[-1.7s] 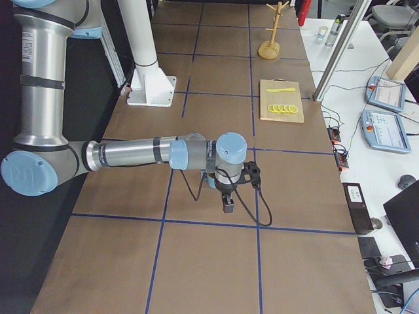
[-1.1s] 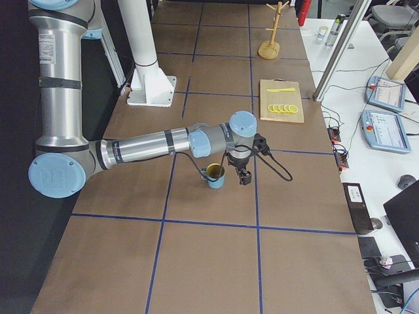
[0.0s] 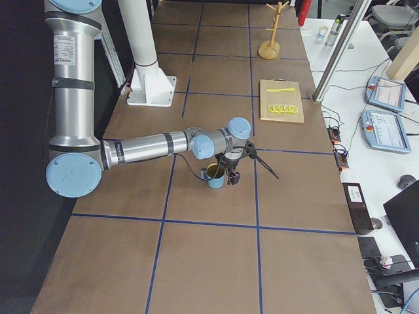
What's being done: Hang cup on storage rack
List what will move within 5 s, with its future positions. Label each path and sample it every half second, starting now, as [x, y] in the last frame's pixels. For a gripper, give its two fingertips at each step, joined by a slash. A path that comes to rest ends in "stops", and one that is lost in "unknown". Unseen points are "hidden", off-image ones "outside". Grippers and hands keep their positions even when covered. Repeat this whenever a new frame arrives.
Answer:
blue cup with yellow inside: [215, 176] [215, 176] [215, 176] [216, 174] [222, 163] [226, 140] [227, 107] [227, 92] [225, 90] stops
robot's right gripper: [220, 168]/[229, 183] [216, 172]/[225, 187] [217, 175]/[224, 187] [222, 182]/[222, 183] [224, 175]/[224, 176] [228, 140]/[228, 141] [227, 106]/[227, 107] [224, 93]/[224, 93] [220, 93]/[220, 93] [222, 92]/[222, 93] [223, 89]/[223, 93]

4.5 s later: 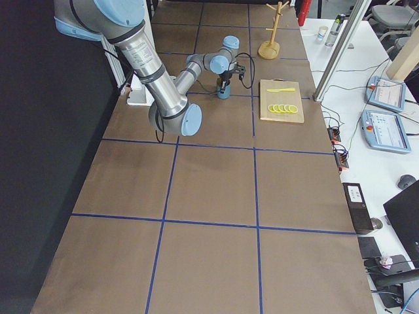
robot's left gripper: outside outside outside outside outside outside outside [249, 10]/[241, 14] [244, 36]/[234, 38] [241, 52]/[229, 55] [230, 68]/[218, 71]
robot's right gripper: [222, 92]/[222, 93] [223, 90]/[222, 93] [229, 77]/[228, 88] [244, 88]/[246, 100] [251, 126]/[257, 141] [232, 172]/[239, 192] [214, 195]/[219, 217] stops

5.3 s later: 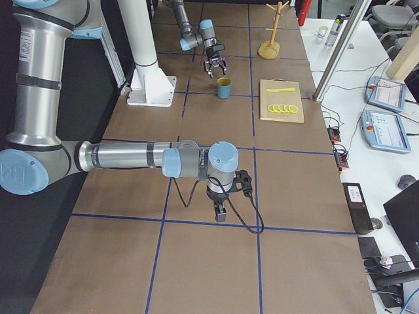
blue cup with yellow inside: [224, 88] [224, 88] [224, 88] [224, 88] [225, 86] [227, 81] [235, 73] [250, 58] [265, 44] [276, 32] [286, 21]
robot's left gripper: [224, 74]/[212, 77] [222, 80]/[210, 83] [224, 80]/[212, 83] [224, 82]/[213, 86] [222, 85]/[217, 87] [222, 83]/[219, 84] [228, 75]/[225, 76] [239, 64]/[239, 63] [255, 47]/[257, 45] [272, 29]/[274, 26] [287, 13]/[289, 10]

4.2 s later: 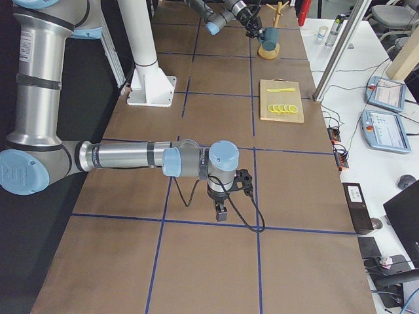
blue cup with yellow inside: [270, 39] [279, 28] [289, 18] [292, 13] [287, 14] [285, 14] [283, 15] [282, 16] [282, 18] stops
robot's left gripper: [262, 41]/[263, 38] [277, 23]/[279, 20] [290, 12]/[292, 8] [289, 12]/[292, 9] [283, 12]/[286, 9] [280, 12]/[282, 9] [279, 12]/[281, 9] [277, 13]/[279, 10] [276, 14]/[278, 11] [273, 17]/[279, 10] [270, 19]/[280, 7]

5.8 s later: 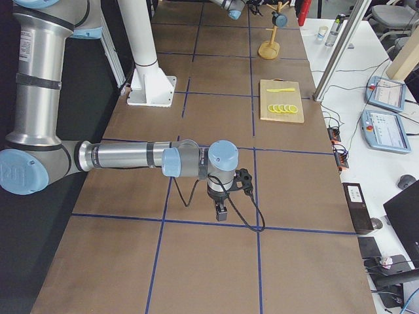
robot's left gripper: [263, 15]/[273, 3] [260, 17]/[267, 7] [260, 18]/[262, 13] [258, 18]/[256, 18] [261, 11]/[257, 14] [262, 3]/[257, 9] outside/[251, 2] outside outside stops

